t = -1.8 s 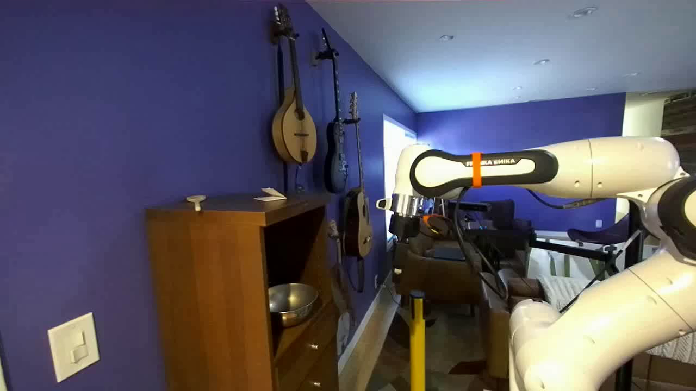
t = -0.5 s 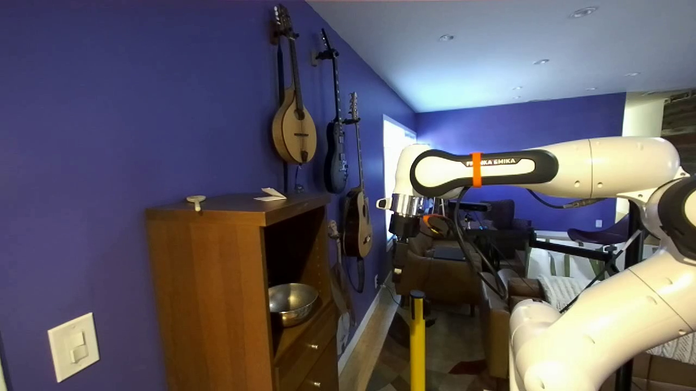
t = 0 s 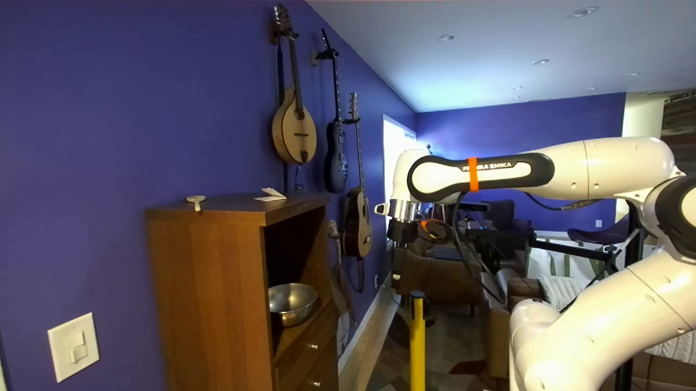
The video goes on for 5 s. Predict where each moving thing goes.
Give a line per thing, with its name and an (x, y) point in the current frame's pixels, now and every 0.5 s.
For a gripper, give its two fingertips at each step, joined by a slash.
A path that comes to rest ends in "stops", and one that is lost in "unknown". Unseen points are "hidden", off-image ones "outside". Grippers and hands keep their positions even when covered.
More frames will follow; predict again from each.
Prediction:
gripper: (395, 277)/(395, 286) (389, 319)/(386, 332) (379, 348)/(372, 362) (382, 376)/(375, 389) (380, 385)/outside (379, 388)/outside outside outside outside outside outside

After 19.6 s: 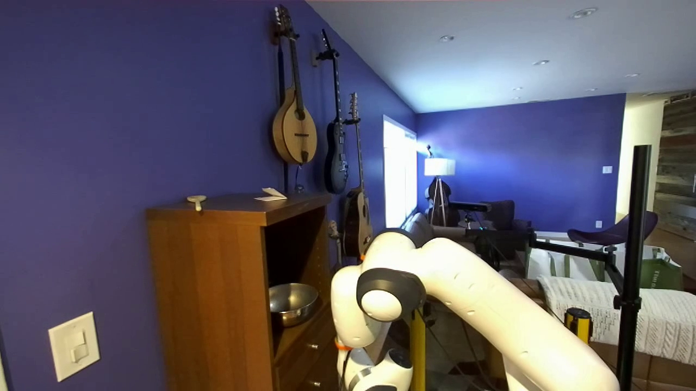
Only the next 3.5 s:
gripper: outside outside outside outside outside outside (379, 358)/(369, 379) (379, 363)/(368, 383)

